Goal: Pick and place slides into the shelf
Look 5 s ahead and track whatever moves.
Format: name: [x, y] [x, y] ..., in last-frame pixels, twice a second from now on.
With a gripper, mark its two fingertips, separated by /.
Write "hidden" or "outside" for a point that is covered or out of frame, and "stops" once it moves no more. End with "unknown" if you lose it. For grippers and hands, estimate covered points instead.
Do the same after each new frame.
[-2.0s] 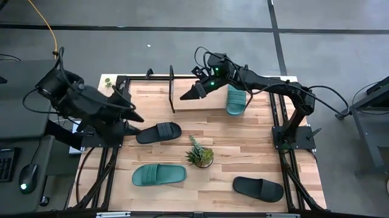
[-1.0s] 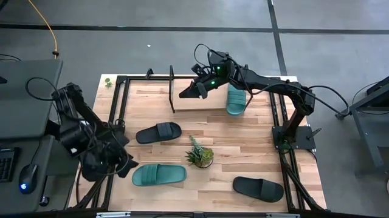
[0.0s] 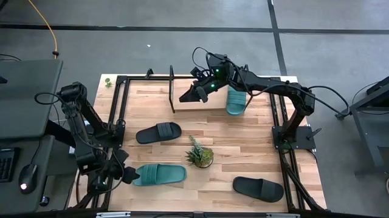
teal slide sandal: [159, 174] [159, 174] [159, 174] [159, 175] [161, 176] [161, 175] [155, 172] [148, 167] [144, 155] [148, 132] [156, 106]
robot's left gripper: [134, 174]/[140, 177] [137, 174]/[142, 176] [144, 174]/[149, 174] [147, 178]/[153, 178] [149, 176]/[152, 177] [151, 176]/[151, 176] [152, 179]/[152, 179] [146, 176]/[146, 176] [138, 157]/[138, 157] [140, 134]/[140, 134] [148, 104]/[148, 104]
robot's right gripper: [180, 101]/[179, 100] [180, 101]/[179, 100] [180, 103]/[180, 101] [181, 104]/[181, 102] [181, 104]/[181, 102] [181, 104]/[181, 102] [181, 104]/[181, 102] [183, 100]/[183, 99] [194, 82]/[194, 81] [200, 77]/[200, 75] [213, 67]/[213, 65]

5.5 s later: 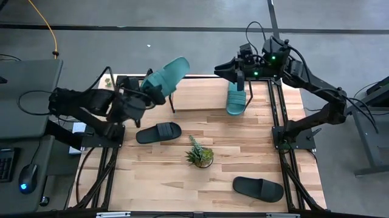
teal slide sandal: [165, 81] [182, 76] [192, 80] [201, 84] [209, 88] [214, 90] [215, 91] [216, 92] [217, 93] stops
robot's left gripper: [161, 84]/[162, 84] [181, 78]/[181, 78] [201, 79]/[201, 79] [207, 83]/[207, 82] [212, 86]/[212, 85] [214, 90]/[214, 90] [214, 88]/[214, 88] [218, 90]/[218, 90] [217, 92]/[217, 92] [217, 96]/[217, 96] [218, 96]/[218, 95]
robot's right gripper: [214, 72]/[214, 69] [224, 76]/[224, 72] [232, 79]/[233, 74] [233, 84]/[233, 80] [242, 83]/[242, 79] stops

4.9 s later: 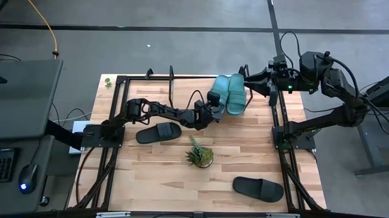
robot's left gripper: [218, 96]/[218, 96] [219, 96]/[219, 96] [221, 101]/[222, 93] [226, 98]/[228, 90] [226, 98]/[228, 91] [226, 100]/[229, 91] [227, 104]/[231, 96] [227, 106]/[232, 97] [227, 108]/[232, 99] [230, 107]/[236, 101] [231, 101]/[238, 97]
robot's right gripper: [243, 84]/[243, 80] [243, 84]/[243, 80] [243, 84]/[243, 80] [243, 84]/[243, 80] [243, 86]/[243, 82] [243, 90]/[243, 86] stops

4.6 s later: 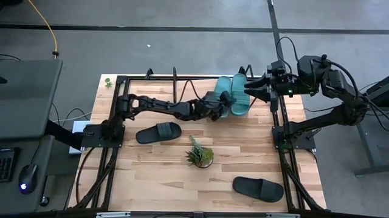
robot's left gripper: [231, 106]/[237, 100] [230, 100]/[237, 97] [217, 96]/[225, 97] [200, 96]/[207, 99] [192, 95]/[199, 100] [185, 95]/[192, 101] [183, 96]/[190, 101] [181, 97]/[188, 103] stops
robot's right gripper: [243, 91]/[243, 87] [244, 93]/[243, 88] [247, 110]/[246, 106] [237, 133]/[237, 128] [243, 162]/[241, 157] [255, 181]/[251, 175] [257, 188]/[253, 183] [270, 187]/[267, 184] [259, 193]/[255, 189] [256, 193]/[252, 190] [260, 195]/[256, 191]

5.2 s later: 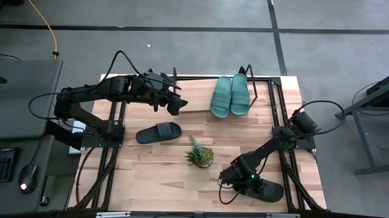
black slide sandal: [258, 189] [261, 189] [261, 189] [256, 183] [243, 170] [219, 150] [206, 139] [210, 141] [215, 144] [215, 151] [211, 155]
robot's left gripper: [180, 97]/[187, 103] [180, 97]/[187, 103] [180, 97]/[187, 102] [180, 96]/[187, 102] [178, 96]/[186, 103] [178, 95]/[185, 102] [174, 96]/[182, 103] [176, 108]/[182, 115] [186, 123]/[190, 129] [193, 128]/[197, 133] [194, 126]/[198, 130]
robot's right gripper: [262, 196]/[258, 192] [271, 194]/[267, 191] [270, 194]/[269, 194] [265, 191]/[265, 191] [247, 176]/[247, 176] [217, 153]/[217, 153] [204, 140]/[204, 140] [212, 153]/[212, 153] [218, 148]/[218, 148] [217, 156]/[217, 156] [213, 160]/[213, 160]

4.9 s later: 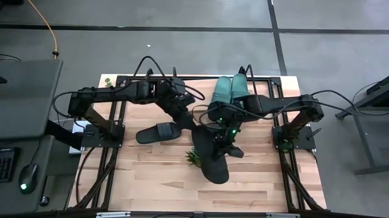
black slide sandal: [210, 154] [213, 157] [214, 160] [216, 163] [216, 165] [210, 163] [208, 155] [208, 158] [210, 162] stops
robot's left gripper: [195, 127]/[198, 131] [193, 132]/[195, 135] [193, 137]/[195, 140] [197, 136]/[198, 137] [198, 138]/[200, 138] [198, 139]/[200, 139] [193, 147]/[194, 147] [194, 146]/[195, 147] [195, 145]/[196, 146] stops
robot's right gripper: [214, 160]/[214, 160] [217, 163]/[217, 163] [220, 166]/[220, 166] [222, 169]/[222, 169] [221, 170]/[221, 170] [216, 170]/[216, 170] [213, 163]/[213, 163] [214, 165]/[214, 165] [216, 168]/[216, 168] stops

